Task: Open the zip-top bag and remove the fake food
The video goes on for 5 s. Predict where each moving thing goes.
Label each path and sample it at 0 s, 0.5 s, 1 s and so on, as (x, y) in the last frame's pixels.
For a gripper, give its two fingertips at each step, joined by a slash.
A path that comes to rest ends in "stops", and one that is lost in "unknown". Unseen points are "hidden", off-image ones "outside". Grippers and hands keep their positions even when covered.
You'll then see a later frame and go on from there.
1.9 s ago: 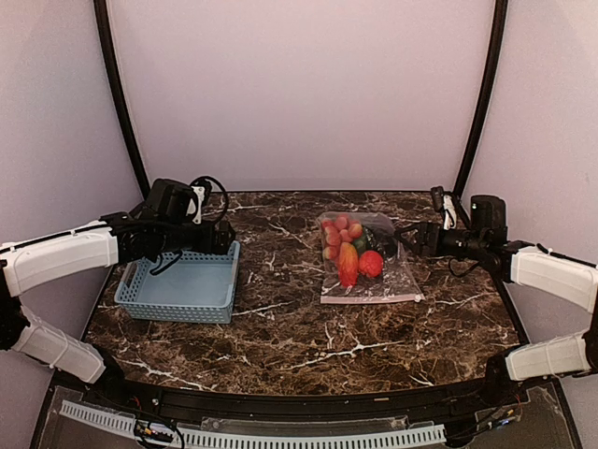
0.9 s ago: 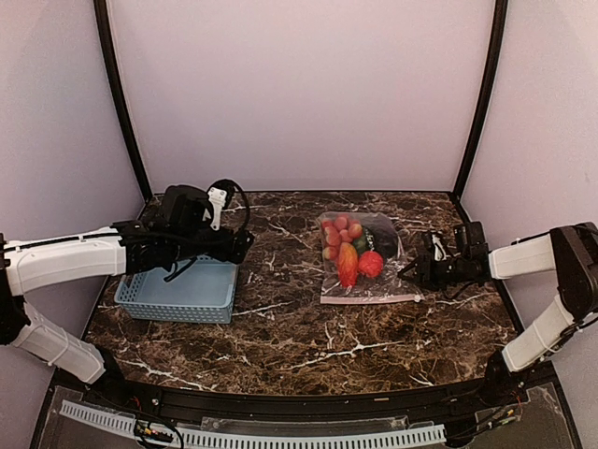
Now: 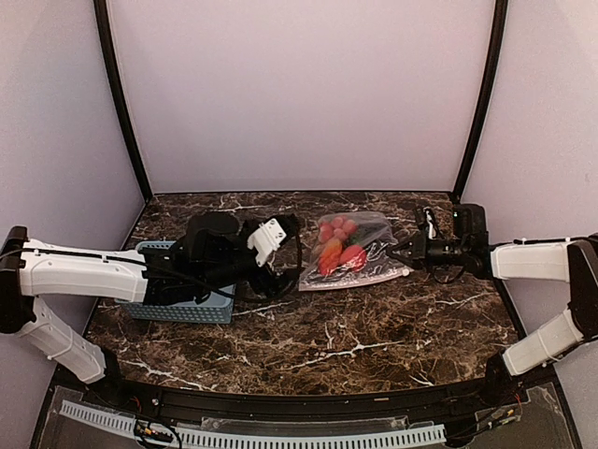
clear zip-top bag: (353, 253) (356, 254) (357, 255) (359, 254) (360, 253) (361, 258) (364, 269) (365, 276) (363, 275) stops
red fake apple: (353, 257) (354, 260) (352, 262) (352, 261) (352, 261) (357, 269) (360, 279) (360, 286) (359, 286) (356, 285) (355, 282)
orange fake mango: (330, 256) (330, 256) (328, 257) (329, 256) (328, 255) (333, 263) (337, 273) (338, 279) (337, 279) stops
bunch of small pink-red fake fruit: (336, 231) (341, 236) (341, 237) (342, 237) (343, 238) (345, 241) (346, 245) stops
green fake vegetable: (360, 238) (365, 240) (365, 242) (366, 243) (366, 244) (369, 250) (371, 256) stops
dark purple fake eggplant: (377, 244) (380, 248) (380, 249) (380, 250) (381, 250) (384, 257) (387, 265) stops
robot's left gripper: (277, 233)/(302, 269) (330, 256)/(338, 292) (346, 279)/(346, 302) (347, 277)/(346, 291) (346, 272)/(346, 273) (342, 247)/(342, 247) (333, 255)/(336, 272) (333, 293)/(332, 326) (338, 287)/(337, 328) (345, 303)/(341, 331) (358, 300)/(355, 328)
robot's right gripper: (387, 252)/(387, 253) (386, 251)/(386, 252) (386, 254)/(386, 255) (386, 253)/(387, 253) (387, 252)/(387, 253) (388, 230)/(398, 242) (399, 227)/(413, 231) (396, 281)/(416, 289) (393, 306)/(403, 311) (395, 296)/(395, 297) (396, 290)/(396, 290)

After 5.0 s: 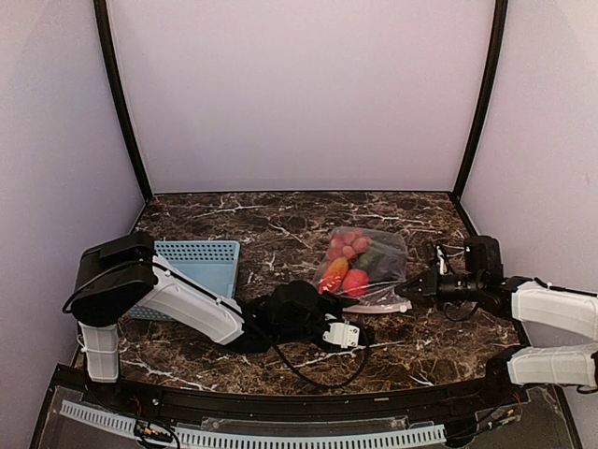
clear zip-top bag: (362, 271) (362, 270) (359, 261) (351, 256) (340, 258) (333, 272) (332, 276) stops
red fake apple: (355, 283) (355, 281) (355, 270) (342, 262) (334, 264) (324, 272) (325, 276) stops
orange fake mango: (334, 276) (334, 274) (332, 263) (321, 256) (308, 255) (298, 264) (299, 266) stops
bunch of small pink-red fake fruit: (347, 246) (348, 247) (352, 246) (339, 253) (318, 269) (306, 295) (306, 300) stops
green fake vegetable: (369, 259) (371, 260) (372, 257) (362, 261) (350, 277) (339, 305) (339, 310) stops
dark purple fake eggplant: (387, 268) (388, 268) (387, 261) (378, 262) (370, 267) (362, 286) (361, 290) stops
robot's left gripper: (358, 301)/(354, 328) (360, 290)/(360, 303) (356, 289)/(356, 290) (338, 251)/(338, 251) (329, 230)/(329, 231) (320, 225)/(320, 226) (325, 233)/(325, 233) (326, 234)/(326, 235) (334, 219)/(338, 244) (369, 208)/(371, 234) (381, 225)/(381, 234)
robot's right gripper: (396, 290)/(396, 290) (395, 288)/(396, 289) (391, 271)/(397, 281) (398, 232)/(409, 232) (411, 234)/(419, 218) (402, 236)/(405, 214) (377, 252)/(379, 230) (372, 241)/(372, 239) (372, 242)/(372, 241) (370, 247)/(370, 246) (369, 248)/(369, 247)

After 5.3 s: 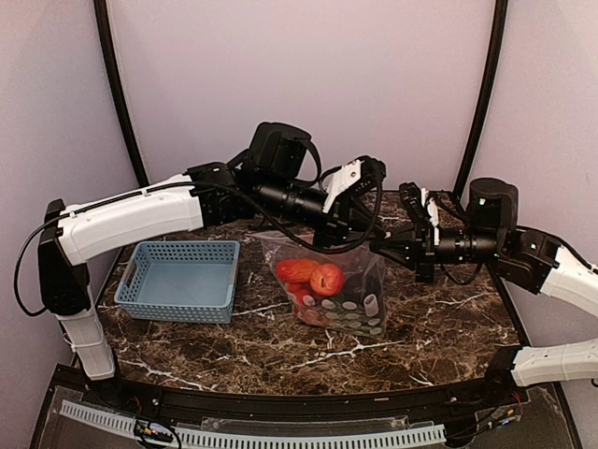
clear zip-top bag: (331, 279) (335, 280) (342, 278) (346, 274) (346, 273) (341, 279) (340, 282) (340, 283) (338, 286) (332, 289) (321, 296)
red fake apple: (327, 280) (332, 279) (341, 276) (348, 276) (350, 277) (346, 283) (346, 285) (345, 287) (344, 290) (340, 293) (329, 300)
orange fake mango: (298, 270) (302, 270) (309, 269) (316, 270) (316, 273) (311, 279) (310, 283) (310, 285) (308, 289) (304, 292) (297, 290)
bunch of small pink-red fake fruit: (306, 302) (309, 303) (315, 302) (320, 303) (322, 304) (320, 307) (320, 308) (320, 308) (319, 311) (315, 312) (308, 311)
green fake vegetable: (341, 312) (344, 313) (350, 312) (355, 311) (356, 310) (352, 312) (351, 312) (351, 313) (350, 316) (347, 318) (338, 324)
dark purple fake eggplant: (362, 294) (366, 294) (372, 292) (379, 290) (381, 291) (377, 296) (376, 298) (375, 300) (374, 303) (371, 307) (355, 323)
robot's left gripper: (382, 229)/(382, 233) (364, 231)/(364, 235) (338, 226)/(339, 230) (296, 215)/(297, 218) (279, 214)/(280, 217) (275, 204)/(281, 231) (295, 221)/(297, 236) (303, 232)/(304, 240) (310, 244)/(310, 250) (308, 247)/(308, 248) (295, 242)/(295, 242)
robot's right gripper: (371, 248)/(371, 247) (380, 249)/(380, 249) (393, 244)/(393, 243) (400, 238)/(400, 237) (403, 236)/(403, 235) (386, 250)/(386, 249) (385, 252)/(385, 251) (383, 256)/(383, 255) (378, 261)/(378, 261) (376, 277)/(377, 251) (371, 294)/(375, 269)

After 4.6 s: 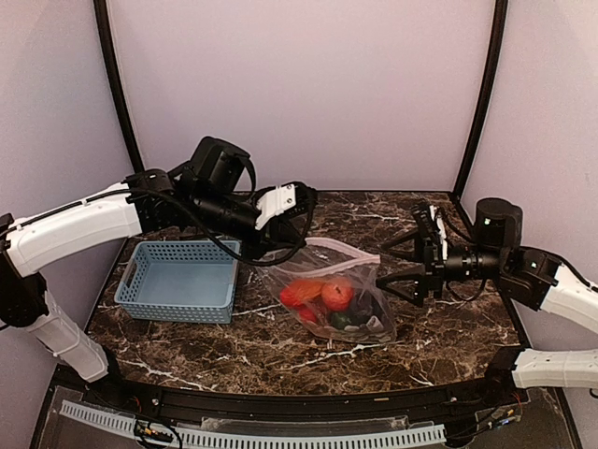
clear zip-top bag: (329, 289) (318, 299) (314, 304) (312, 308) (311, 309) (311, 319) (310, 327) (318, 316) (348, 285) (365, 279) (363, 283)
red fake apple: (337, 294) (326, 302) (319, 307) (314, 312) (312, 312) (306, 321) (299, 328) (308, 317) (335, 293) (347, 293) (349, 295)
orange fake mango: (302, 291) (295, 290) (290, 292) (285, 295) (284, 296) (281, 302) (277, 309) (289, 296) (329, 268) (343, 268) (342, 271)
bunch of small pink-red fake fruit: (313, 312) (306, 310) (310, 313) (316, 316) (317, 317) (324, 318) (328, 317) (338, 299) (368, 265) (373, 257) (375, 257)
green fake vegetable: (345, 319) (336, 326) (335, 331) (336, 335) (336, 336) (337, 341) (338, 345) (349, 329) (377, 292) (390, 279) (391, 278)
dark purple fake eggplant: (368, 309) (350, 328) (343, 337) (340, 343) (338, 344) (336, 352) (334, 358) (344, 345) (378, 309) (395, 298) (395, 298)
robot's left gripper: (303, 243)/(303, 244) (295, 240)/(295, 240) (292, 249)/(292, 250) (293, 250)/(293, 250) (293, 252)/(293, 252) (287, 263)/(287, 264) (289, 278)/(289, 278) (287, 277)/(287, 278) (309, 265)/(309, 265) (325, 263)/(325, 264) (311, 251)/(315, 272)
robot's right gripper: (377, 283)/(382, 250) (366, 299)/(371, 278) (349, 299)/(360, 287) (331, 305)/(338, 297) (331, 301)/(332, 301) (352, 299)/(364, 296) (349, 319)/(357, 320) (354, 310)/(354, 310) (394, 265)/(395, 265) (398, 247)/(411, 248) (369, 235)/(382, 229)

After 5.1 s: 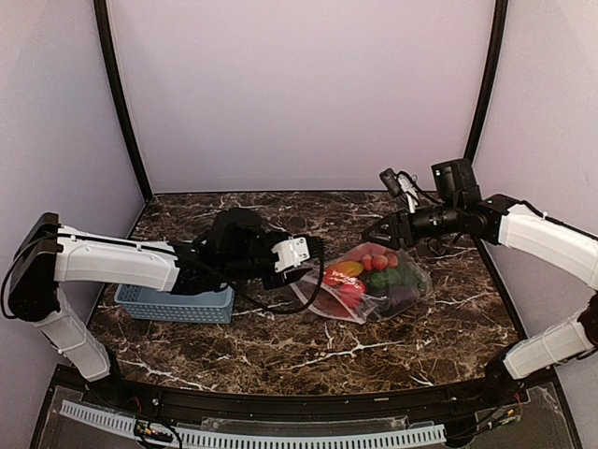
clear zip-top bag: (363, 283) (358, 293) (357, 295) (357, 294) (357, 292) (358, 290) (362, 286) stops
red fake apple: (349, 296) (349, 296) (349, 296) (349, 296) (349, 296) (348, 295) (347, 293) (342, 293) (339, 293) stops
dark purple fake eggplant: (394, 298) (393, 298) (392, 298) (392, 298) (392, 298) (392, 298) (390, 298) (384, 300) stops
robot's left gripper: (305, 246)/(311, 269) (249, 225)/(276, 256) (195, 213)/(233, 226) (189, 221)/(227, 233) (191, 230)/(228, 243) (233, 262)/(258, 287) (294, 272)/(308, 294) (323, 280)/(333, 297) (333, 277)/(346, 303) (341, 282)/(353, 308) (337, 279)/(351, 305)
robot's right gripper: (363, 237)/(374, 230) (317, 283)/(329, 267) (294, 319)/(311, 293) (309, 311)/(320, 293) (314, 300)/(315, 299) (322, 269)/(322, 269) (315, 277)/(316, 276) (314, 269)/(314, 269) (314, 268)/(315, 268) (329, 273)/(330, 272) (332, 271)/(333, 271)

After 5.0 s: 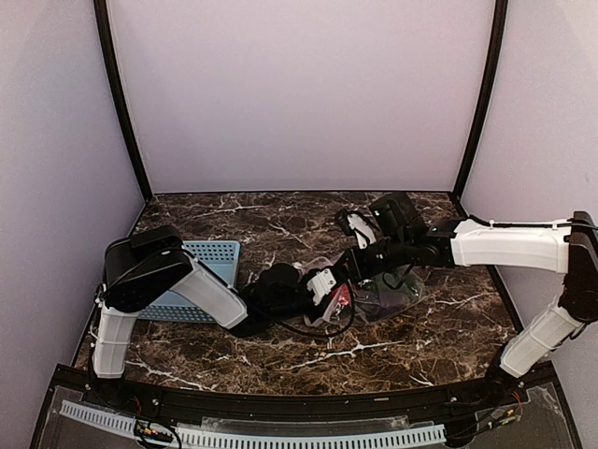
red fake apple: (336, 296) (334, 294) (320, 291) (293, 281) (210, 238) (151, 262) (154, 267) (161, 263) stops
robot's left gripper: (337, 279)/(351, 305) (334, 283)/(346, 303) (318, 279)/(332, 300) (287, 267)/(304, 287) (193, 235)/(215, 236) (138, 265)/(159, 257) (142, 279)/(162, 271) (150, 260)/(169, 253) (147, 256)/(173, 245) (182, 235)/(209, 237) (260, 258)/(278, 283)

